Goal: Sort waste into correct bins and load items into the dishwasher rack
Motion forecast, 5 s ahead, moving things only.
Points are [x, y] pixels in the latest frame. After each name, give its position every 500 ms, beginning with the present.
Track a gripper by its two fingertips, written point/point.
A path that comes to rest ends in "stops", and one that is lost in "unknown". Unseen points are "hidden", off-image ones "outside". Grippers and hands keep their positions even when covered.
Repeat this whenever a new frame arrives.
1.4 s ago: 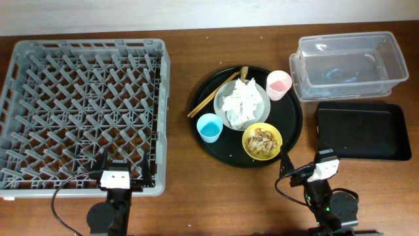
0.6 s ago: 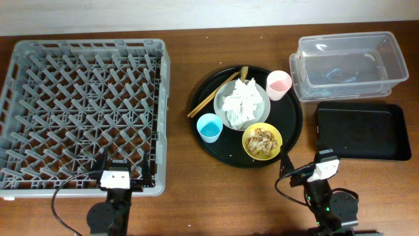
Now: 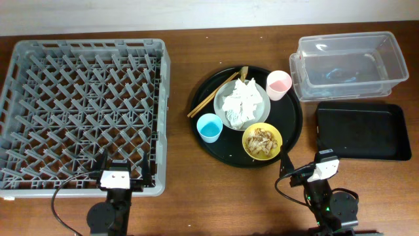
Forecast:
robot's left gripper: [108, 150]/[144, 151] [108, 150]/[144, 151] [108, 150]/[144, 151] [108, 150]/[144, 151] [108, 150]/[144, 151] [111, 146]/[148, 150] [107, 125]/[145, 131] [115, 114]/[151, 122] [125, 113]/[159, 122] [123, 92]/[158, 96] [119, 91]/[155, 95]
robot's right gripper: [283, 146]/[315, 140] [283, 146]/[315, 140] [283, 146]/[315, 140] [283, 146]/[315, 140] [283, 146]/[315, 140] [286, 143]/[321, 136] [297, 142]/[336, 133] [288, 125]/[326, 114] [272, 116]/[304, 108] [257, 85]/[289, 82] [232, 85]/[257, 85]

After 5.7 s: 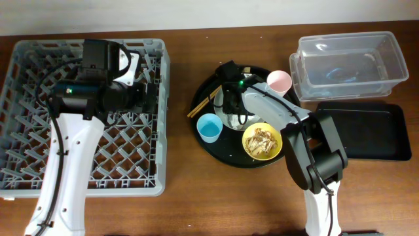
crumpled white napkin: [242, 102] [254, 76] [290, 64] [329, 70] stops
gold wrapper: [245, 74] hidden hidden [352, 69] [352, 68] hidden [352, 68] stops
yellow bowl: [262, 141] [262, 141] [262, 141] [262, 141] [262, 141] [262, 141] [262, 142] [263, 144] [289, 142] [332, 137] [343, 130]
brown food scraps: [261, 142] [261, 142] [261, 142] [261, 142] [261, 142] [261, 142] [262, 143] [262, 145] [288, 143] [331, 139] [342, 134]
robot's right gripper: [233, 106]/[246, 107] [234, 79]/[234, 79] [347, 38]/[347, 38] [334, 37]/[349, 55] [308, 60]/[335, 69] [230, 130]/[249, 126] [235, 150]/[251, 145] [244, 152]/[246, 151] [250, 143]/[250, 143] [312, 131]/[313, 131] [339, 118]/[339, 118]

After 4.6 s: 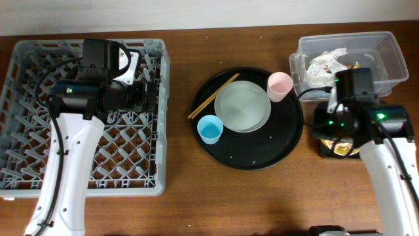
yellow bowl: [343, 136] [343, 128] [344, 123] [347, 119] [355, 111] [360, 105] [361, 104] [359, 107] [356, 109] [320, 106] [279, 128]
robot's right gripper: [321, 126]/[321, 126] [335, 117]/[335, 117] [337, 116]/[337, 116] [341, 113]/[341, 113] [357, 111]/[357, 111] [361, 105]/[361, 105] [363, 104]/[363, 104] [362, 106]/[362, 106] [359, 109]/[359, 109] [324, 97]/[324, 97] [258, 134]/[258, 134]

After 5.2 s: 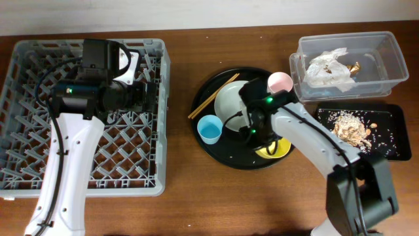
blue cup: [210, 129] [210, 129] [210, 129] [210, 129] [210, 129] [210, 129] [213, 125] [218, 108] [219, 86] [212, 83] [204, 79]
robot's left gripper: [117, 92]/[153, 96] [117, 92]/[153, 96] [121, 91]/[156, 95] [169, 97]/[193, 102] [186, 109]/[204, 113] [144, 108]/[167, 105] [141, 107]/[164, 104] [169, 99]/[188, 95] [185, 82]/[182, 77] [205, 89]/[203, 86] [205, 88]/[203, 86]
robot's right gripper: [254, 146]/[254, 145] [239, 147]/[253, 143] [283, 115]/[314, 120] [293, 112]/[322, 121] [279, 109]/[304, 114] [216, 118]/[232, 118] [222, 122]/[223, 122] [239, 95]/[240, 95] [231, 81]/[231, 81] [216, 79]/[216, 79] [209, 82]/[216, 75]

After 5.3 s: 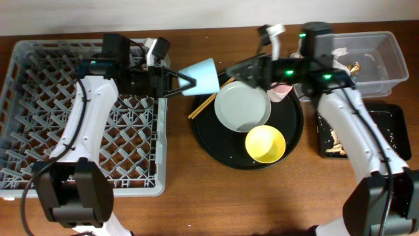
yellow bowl: [265, 144] [265, 144] [265, 144] [265, 144] [265, 144] [267, 144] [273, 141] [280, 138] [284, 136] stops
blue cup: [200, 77] [156, 88] [136, 115] [140, 129] [143, 134] [145, 140] stops
pink cup: [280, 87] [280, 87] [280, 87] [280, 87] [280, 87] [279, 86] [275, 83] [271, 80] [269, 79] [272, 81] [257, 85]
wooden chopsticks: [213, 96] [213, 96] [213, 96] [213, 96] [213, 96] [213, 98] [213, 104] [212, 110] [211, 113] stops
robot's left gripper: [194, 83]/[194, 81] [142, 79]/[158, 79] [116, 120]/[138, 118] [130, 131]/[151, 130] [127, 135]/[152, 135] [127, 93]/[155, 91] [153, 82]/[180, 84] [154, 84]/[182, 85] [155, 83]/[182, 84] [155, 81]/[182, 83] [161, 84]/[189, 85]
robot's right gripper: [232, 69]/[241, 64] [255, 91]/[275, 96] [251, 101]/[276, 102] [252, 102]/[277, 104] [253, 102]/[278, 104] [272, 87]/[296, 92] [282, 92]/[291, 96] [278, 84]/[293, 90] [277, 82]/[286, 85] [284, 86]/[285, 86] [268, 88]/[268, 88]

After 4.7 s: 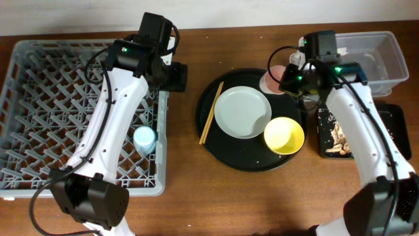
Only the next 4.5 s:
pink cup: [274, 80] [246, 86] [224, 81] [220, 70] [212, 70] [208, 73] [204, 71] [155, 75] [135, 89] [140, 100]
robot's left gripper: [156, 81]/[183, 83] [165, 84]/[192, 83] [186, 71]/[194, 69] [205, 76]/[206, 77] [210, 75]/[209, 77] [210, 75]/[209, 76] [205, 71]/[203, 73] [143, 79]/[158, 78] [121, 91]/[140, 92] [129, 99]/[147, 99]
robot's right gripper: [287, 84]/[287, 85] [255, 87]/[255, 87] [235, 77]/[235, 77] [230, 62]/[230, 62] [221, 62]/[221, 62] [218, 69]/[218, 69] [228, 68]/[228, 59] [263, 78]/[273, 87] [261, 104]/[286, 108] [262, 105]/[287, 109]

